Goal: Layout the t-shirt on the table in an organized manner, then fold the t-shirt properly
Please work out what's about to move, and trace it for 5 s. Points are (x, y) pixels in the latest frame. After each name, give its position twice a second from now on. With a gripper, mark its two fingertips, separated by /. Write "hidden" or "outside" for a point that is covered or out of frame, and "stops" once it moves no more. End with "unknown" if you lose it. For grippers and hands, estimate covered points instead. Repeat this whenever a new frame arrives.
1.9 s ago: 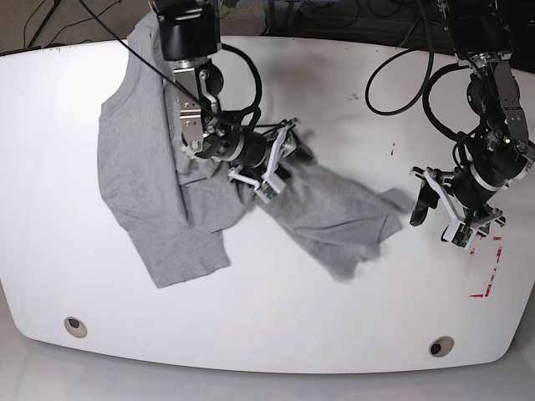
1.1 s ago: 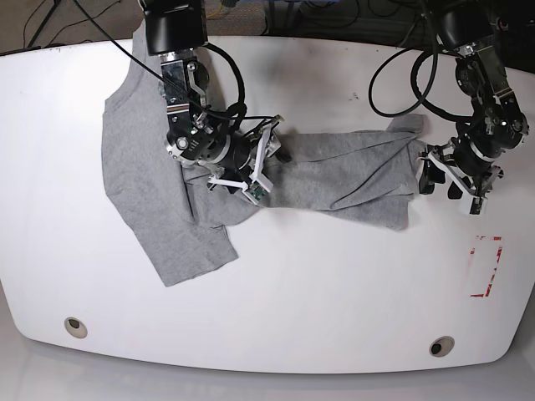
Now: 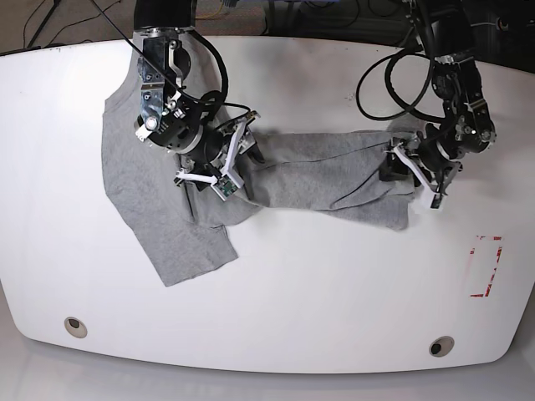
grey t-shirt: (219, 163) (219, 163) (219, 163) (223, 163) (229, 163) (240, 163) (249, 163) (254, 164) (263, 182) (281, 225) (299, 269)
robot's left gripper: (407, 189)/(384, 184) (395, 193)/(372, 188) (383, 189)/(381, 189) (387, 203)/(386, 202) (393, 222)/(391, 221) (413, 232)/(412, 232) (424, 231)/(422, 231) (426, 231)/(425, 230) (426, 231)/(425, 231) (444, 285)/(442, 285) (478, 353)/(476, 352)
robot's right gripper: (260, 167)/(238, 183) (260, 159)/(238, 175) (221, 174)/(197, 187) (136, 177)/(109, 181) (91, 136)/(61, 133) (116, 127)/(86, 121) (138, 128)/(108, 124) (155, 134)/(128, 132) (146, 132)/(144, 132) (99, 174)/(97, 174) (69, 268)/(66, 268)

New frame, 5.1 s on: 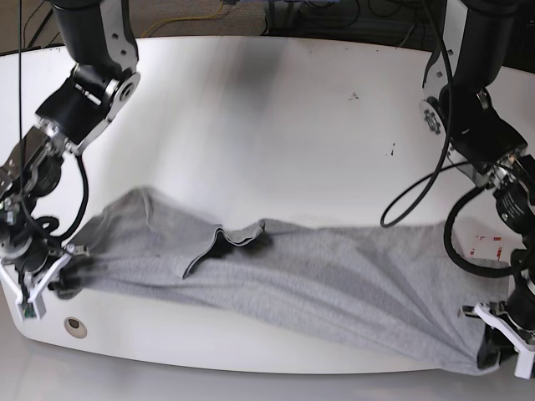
grey t-shirt: (303, 277) (269, 351) (265, 358) (281, 293) (282, 203) (286, 185) stops
robot's left gripper: (486, 372)/(484, 372) outside outside (517, 343)/(515, 343) (480, 216)/(479, 216) (475, 177)/(473, 176) (485, 177)/(468, 174) (501, 190)/(476, 185) (506, 228)/(482, 225) (502, 261)/(479, 256) (492, 254)/(471, 252)
robot's right gripper: (60, 289)/(57, 289) outside outside (42, 266)/(40, 266) (106, 161)/(104, 161) (111, 135)/(108, 135) (121, 130)/(83, 134) (112, 162)/(72, 162) (114, 189)/(83, 183) (122, 190)/(94, 182) (155, 194)/(126, 189)

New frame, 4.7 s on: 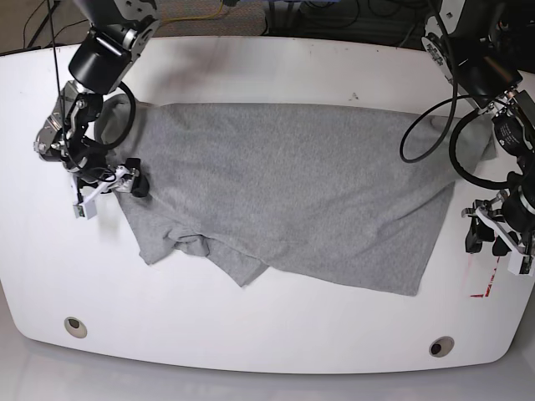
robot's left gripper: (493, 257)/(471, 255) (489, 259)/(468, 259) (475, 257)/(454, 257) (458, 264)/(439, 265) (440, 254)/(423, 258) (437, 250)/(419, 255) (449, 248)/(431, 252) (441, 241)/(423, 244) (409, 247)/(401, 248) (406, 257)/(404, 257) (423, 279)/(422, 279)
robot's right gripper: (146, 193)/(117, 188) (148, 191)/(130, 189) (141, 189)/(138, 188) (139, 191)/(135, 191) (141, 189)/(137, 189) (141, 185)/(137, 185) (141, 184)/(137, 184) (141, 184)/(137, 184) (140, 186)/(136, 185) (138, 187)/(136, 187) (114, 200)/(112, 200)

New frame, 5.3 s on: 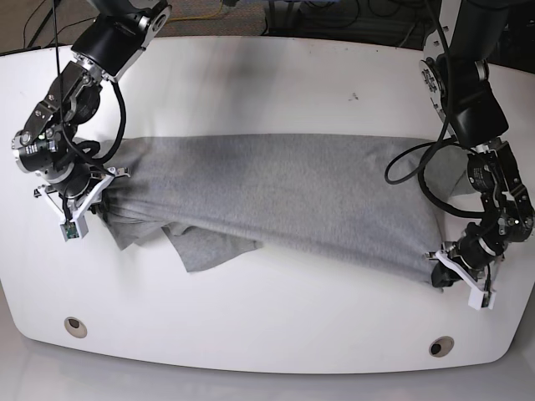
grey t-shirt: (286, 196) (275, 261) (243, 346) (176, 365) (177, 303) (141, 279) (137, 267) (137, 262) stops
robot's left gripper: (440, 289)/(438, 289) (467, 376)/(465, 375) outside outside outside (420, 308)/(418, 307) (409, 286)/(407, 286) (407, 287)/(406, 286) (416, 286)/(414, 286) (428, 286)/(427, 286) (440, 287)/(439, 287)
robot's right gripper: (103, 212)/(101, 213) (79, 306)/(77, 306) outside outside (60, 304)/(58, 305) (106, 190)/(103, 190) (128, 155)/(126, 155) (152, 150)/(106, 163) (140, 207)/(93, 216) (185, 251)/(145, 258) (205, 254)/(169, 257)

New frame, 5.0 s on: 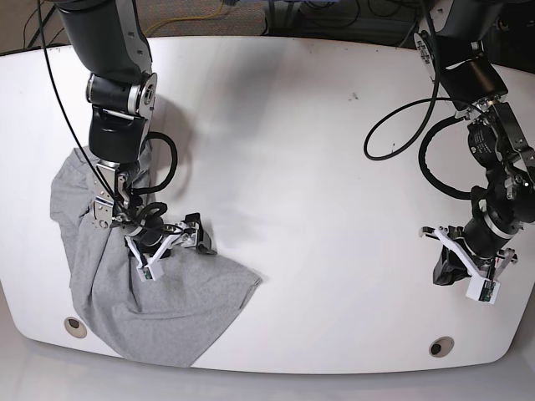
grey t-shirt: (137, 262) (139, 262) (161, 251) (197, 231) (232, 211) stops
robot's left gripper: (440, 287)/(439, 287) (441, 283)/(439, 283) (441, 283)/(439, 283) (447, 283)/(446, 283) (456, 283)/(455, 283) (461, 281)/(459, 281) (459, 280)/(458, 280) (458, 280)/(447, 278) (457, 277)/(446, 275) (457, 276)/(446, 275) (455, 272)/(444, 271)
robot's right gripper: (206, 252)/(171, 255) (208, 249)/(183, 251) (218, 233)/(215, 234) (271, 179)/(268, 181) (309, 130)/(306, 133) (328, 119)/(325, 122) (276, 164)/(251, 183) (157, 213)/(114, 223) (85, 204)/(50, 198) (89, 191)/(59, 181) (110, 199)/(81, 189)

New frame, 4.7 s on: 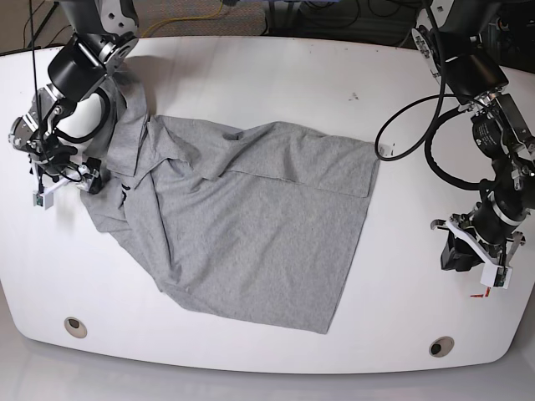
grey t-shirt: (232, 211) (232, 211) (232, 211) (234, 211) (234, 211) (244, 202) (258, 188) (275, 168) (282, 157) stops
robot's left gripper: (457, 274)/(446, 273) (431, 258)/(421, 256) (399, 255)/(389, 254) (339, 243)/(329, 240) (335, 217)/(326, 213) (352, 201)/(343, 197) (395, 165)/(385, 160) (421, 147)/(412, 141) (449, 216)/(438, 209) (452, 257)/(437, 253) (436, 237)/(414, 237)
robot's right gripper: (98, 193)/(68, 183) (110, 200)/(81, 189) (99, 192)/(98, 191) (104, 194)/(102, 193) (104, 194)/(103, 193) (104, 194)/(103, 193) (104, 194)/(103, 193) (99, 190)/(98, 190) (105, 193)/(103, 193) (109, 188)/(107, 188) (116, 188)/(115, 187)

